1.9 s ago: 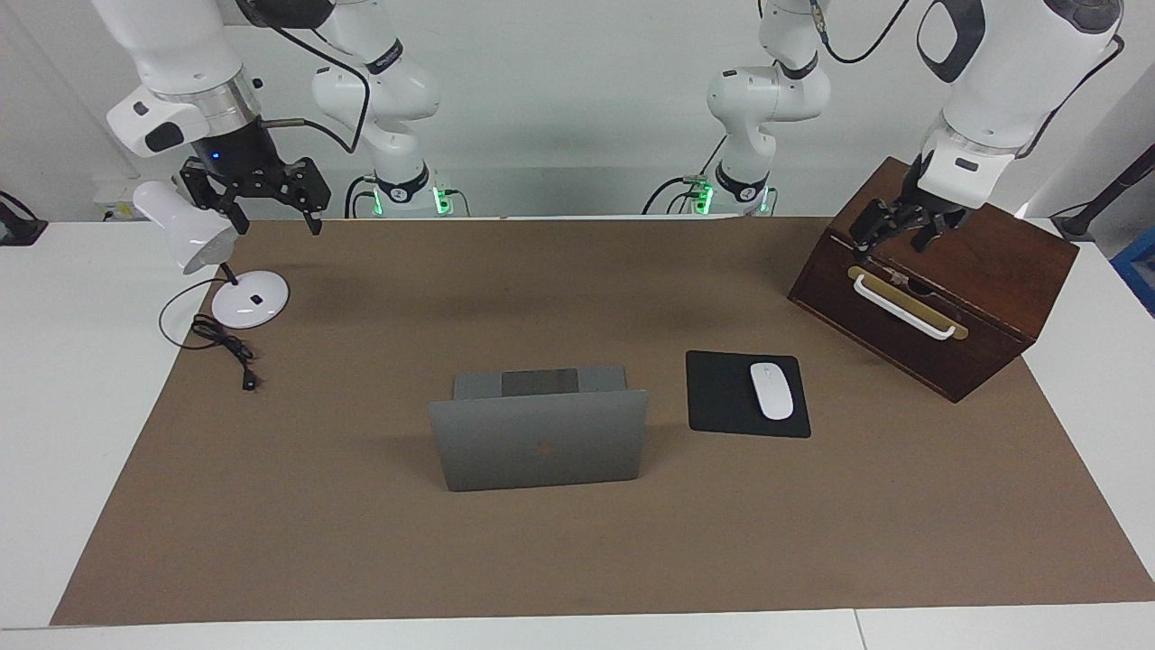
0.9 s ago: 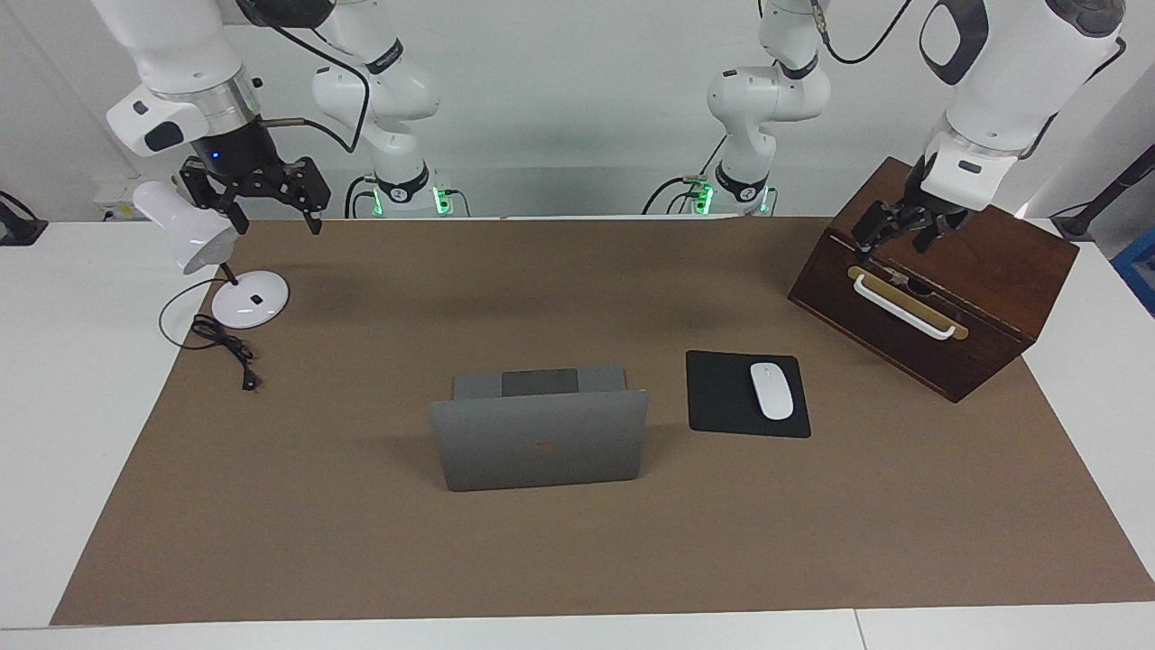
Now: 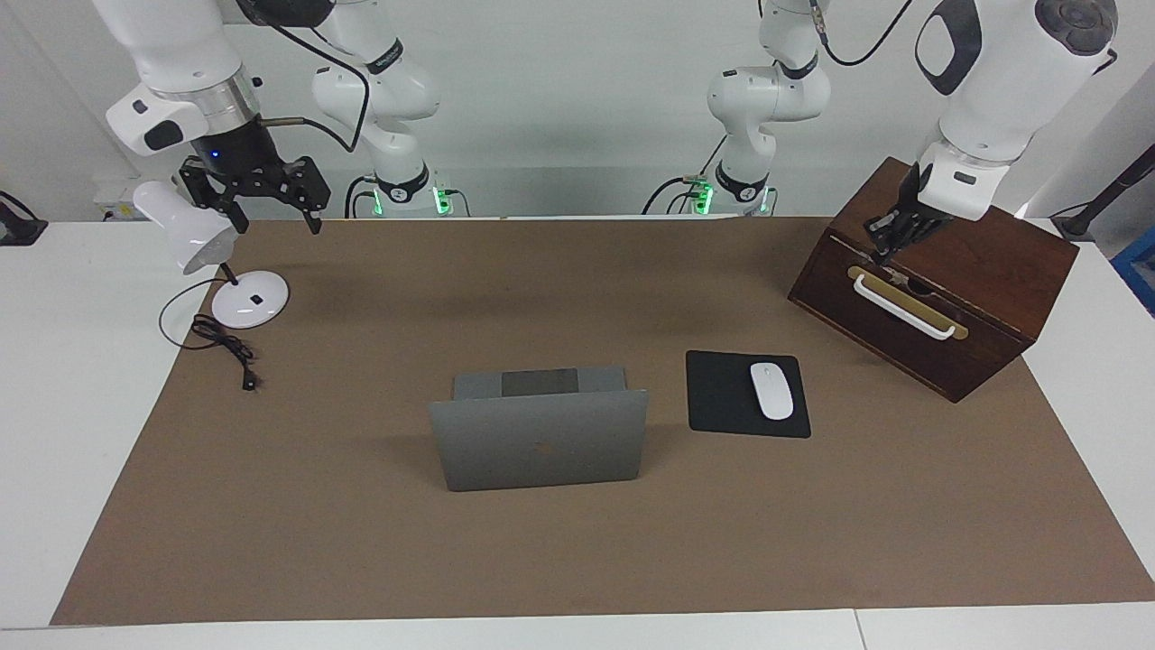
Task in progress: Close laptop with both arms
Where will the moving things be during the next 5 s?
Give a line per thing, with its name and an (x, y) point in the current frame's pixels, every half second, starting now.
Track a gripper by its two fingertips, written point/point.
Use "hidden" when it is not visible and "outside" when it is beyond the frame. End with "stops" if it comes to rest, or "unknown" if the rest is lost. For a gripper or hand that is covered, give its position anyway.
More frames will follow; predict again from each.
robot's left gripper: (879, 259)/(884, 258) (858, 266)/(859, 265) (833, 271)/(833, 271) (811, 295)/(811, 295) (783, 310)/(783, 310) (727, 322)/(727, 322) (673, 335)/(672, 335) (652, 352)/(652, 352) (622, 375)/(622, 375) (615, 381)/(614, 381) (611, 380)/(610, 380)
robot's right gripper: (246, 229)/(314, 230) (246, 229)/(314, 230) (246, 229)/(314, 230) (246, 228)/(314, 229) (243, 221)/(312, 222) (242, 222)/(311, 221) (245, 221)/(310, 220) (272, 227)/(292, 227) (294, 230)/(295, 230) (328, 247)/(329, 247) (373, 272)/(373, 272)

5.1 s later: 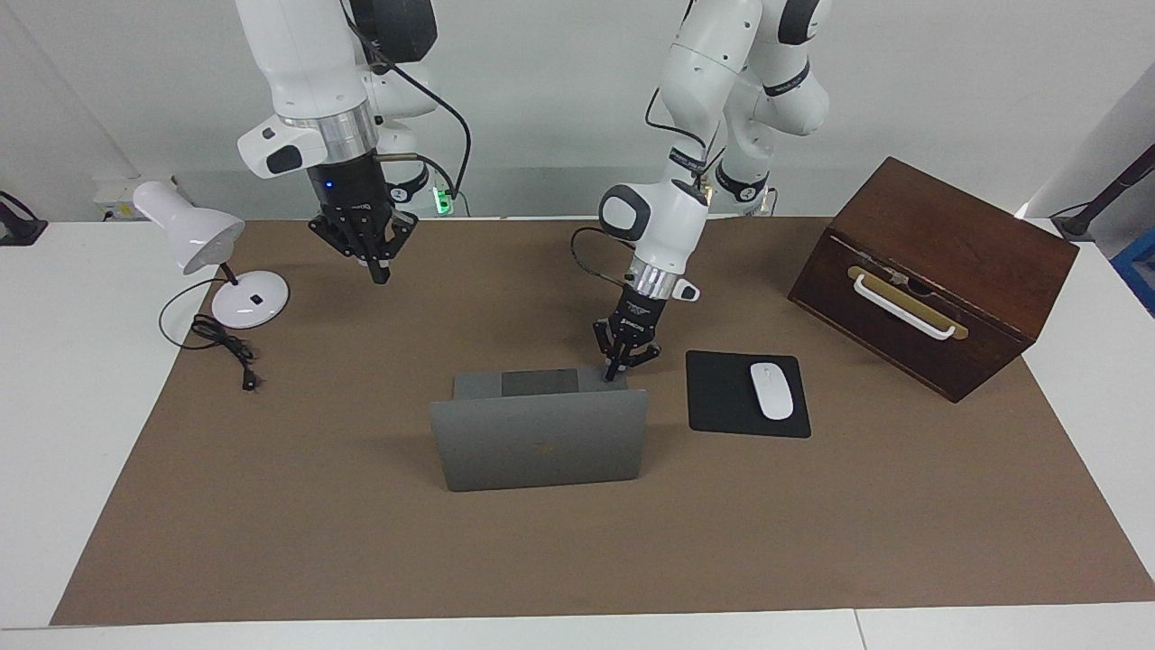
robot's right gripper: (382, 281)/(382, 281) (417, 313)/(417, 313) (449, 331)/(450, 331) (479, 358)/(479, 358) (500, 378)/(501, 378) (515, 390)/(516, 390) (520, 406)/(521, 406) (525, 418)/(526, 418) (527, 423)/(527, 423) (530, 427)/(530, 427) (538, 426)/(538, 426)

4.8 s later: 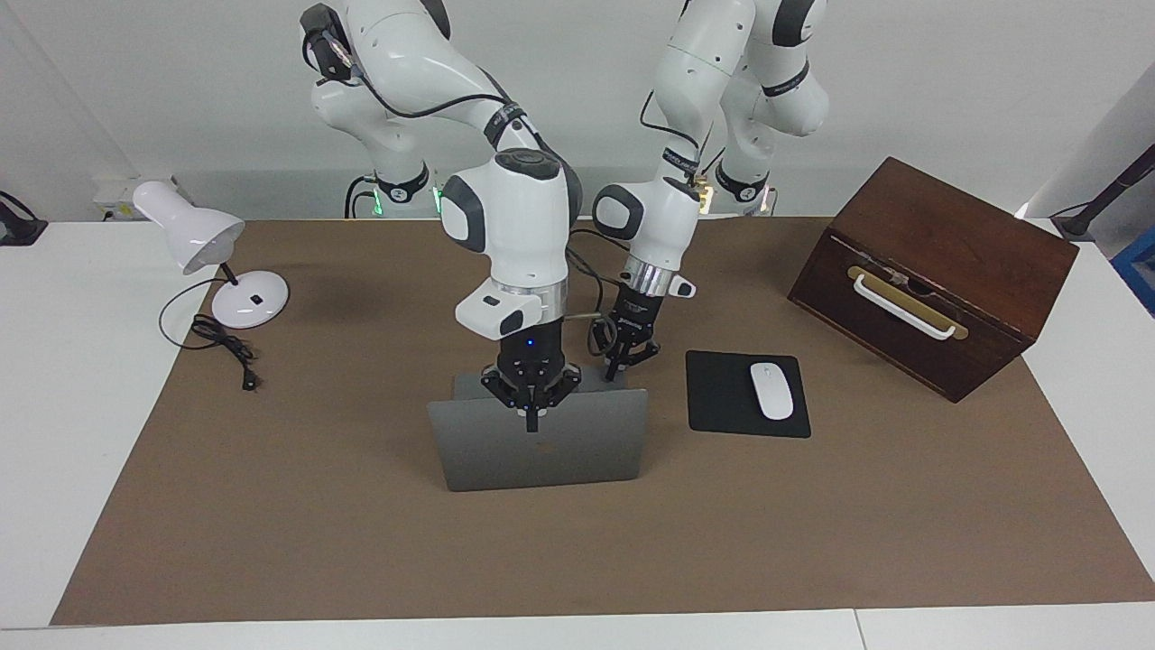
robot's right gripper: (531, 429)/(532, 429) (544, 421)/(545, 421) (547, 419)/(547, 419) (546, 417)/(546, 417) (546, 411)/(547, 411) (548, 405)/(549, 405) stops

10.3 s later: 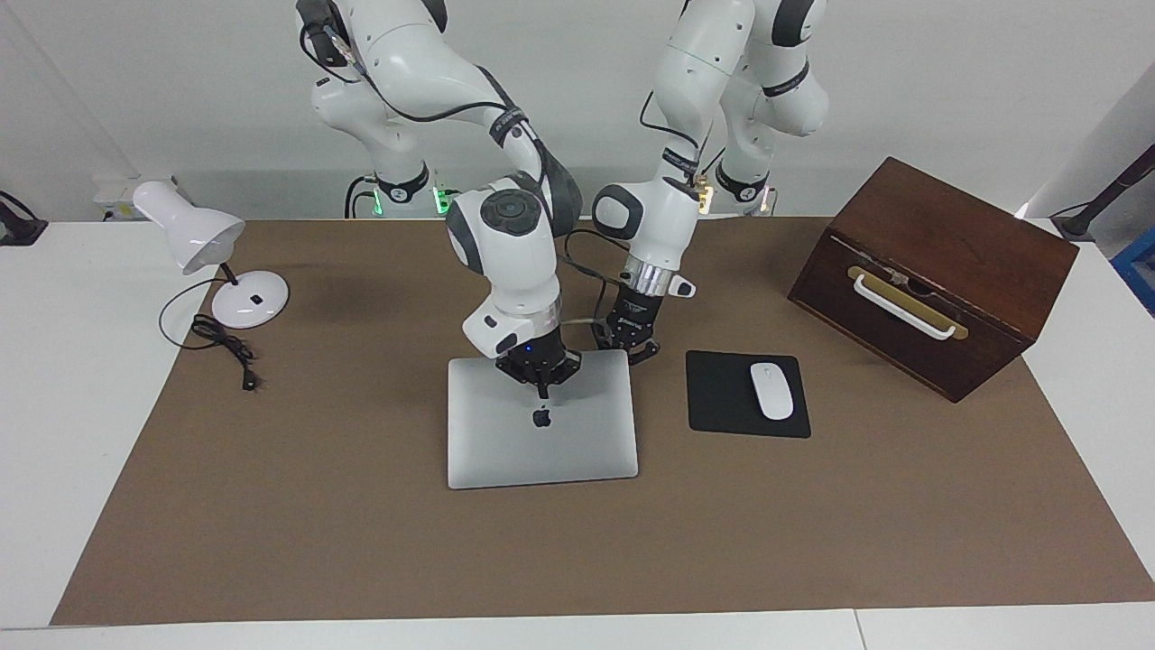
robot's left gripper: (610, 380)/(610, 380) (610, 380)/(610, 380) (610, 378)/(609, 378) (605, 371)/(605, 371) (605, 360)/(604, 360) (610, 355)/(609, 355) (624, 346)/(624, 346) (649, 343)/(648, 343) (706, 364)/(706, 364) (783, 381)/(783, 381) (828, 396)/(828, 396)
robot's right gripper: (544, 396)/(544, 396) (540, 383)/(541, 383) (524, 369)/(525, 369) (467, 347)/(467, 347) (408, 315)/(409, 315) (368, 298)/(369, 298) (329, 277)/(330, 277) (318, 266)/(319, 266) (283, 258)/(326, 259) (242, 251)/(311, 254) (235, 252)/(305, 255)

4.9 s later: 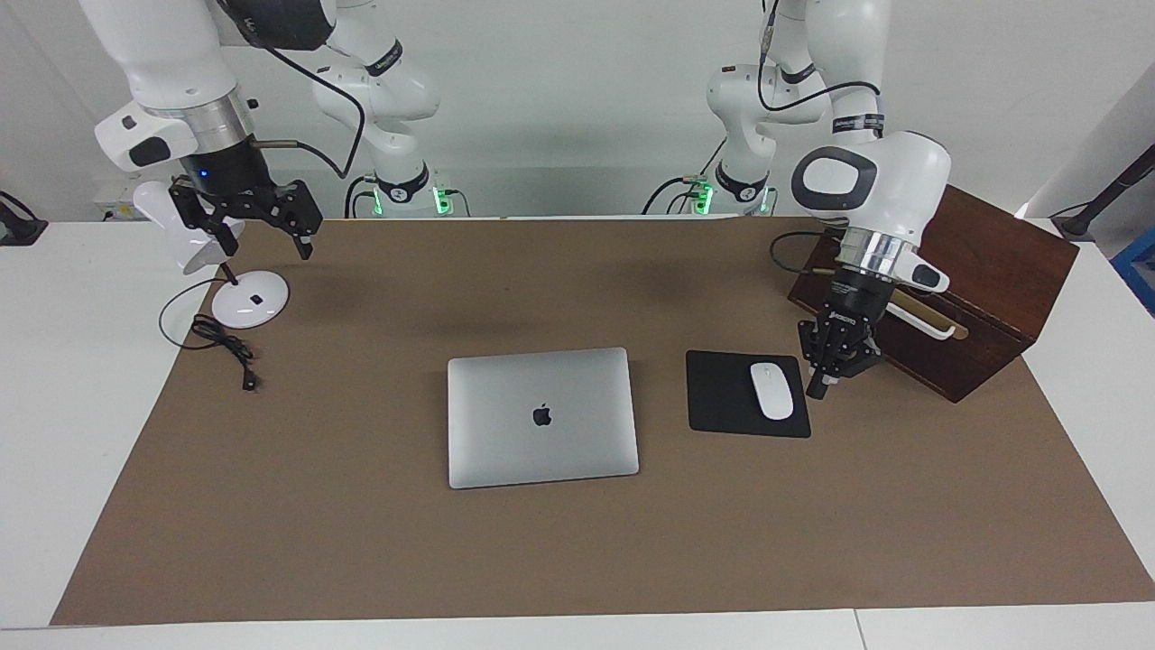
robot's left gripper: (819, 395)/(818, 395) (878, 388)/(878, 388) (896, 355)/(897, 355) (895, 281)/(895, 281) (908, 214)/(909, 214) (902, 224)/(937, 205) (904, 257)/(948, 237) (895, 262)/(944, 248) (890, 265)/(940, 252) (885, 243)/(937, 232) (880, 242)/(934, 231)

